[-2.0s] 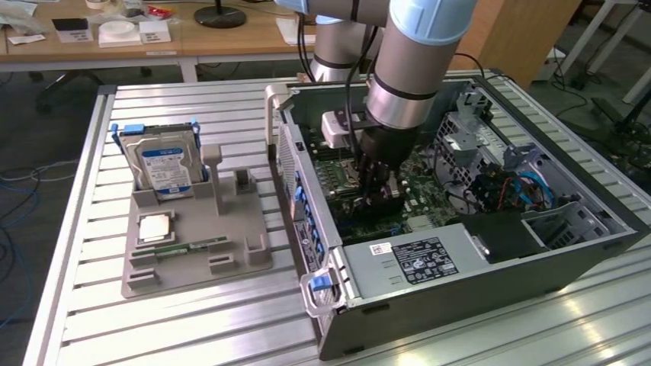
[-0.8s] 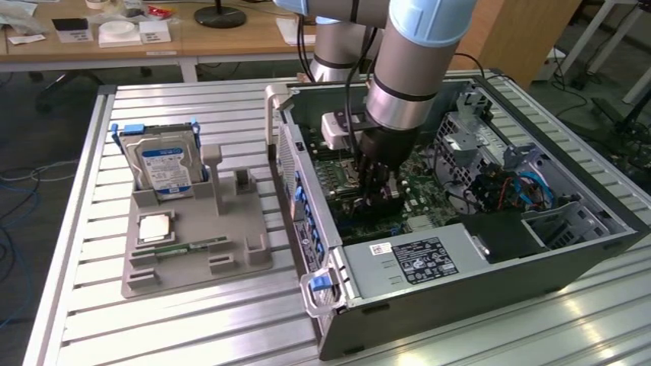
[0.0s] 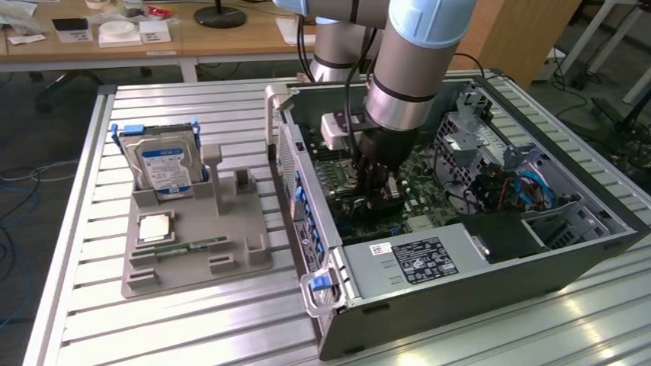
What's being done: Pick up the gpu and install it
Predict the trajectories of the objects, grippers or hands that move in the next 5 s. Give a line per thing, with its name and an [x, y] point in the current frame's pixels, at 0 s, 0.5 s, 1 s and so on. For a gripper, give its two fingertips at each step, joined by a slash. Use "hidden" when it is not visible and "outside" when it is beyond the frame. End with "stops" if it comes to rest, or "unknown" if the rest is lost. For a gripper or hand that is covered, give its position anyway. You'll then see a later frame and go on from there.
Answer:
gripper: [360, 196]/[366, 211] [360, 195]/[366, 209] [361, 190]/[368, 205] [363, 184]/[369, 199] [365, 178]/[372, 193] [366, 174]/[373, 189] [366, 174]/[373, 189] [366, 174]/[373, 189] stops

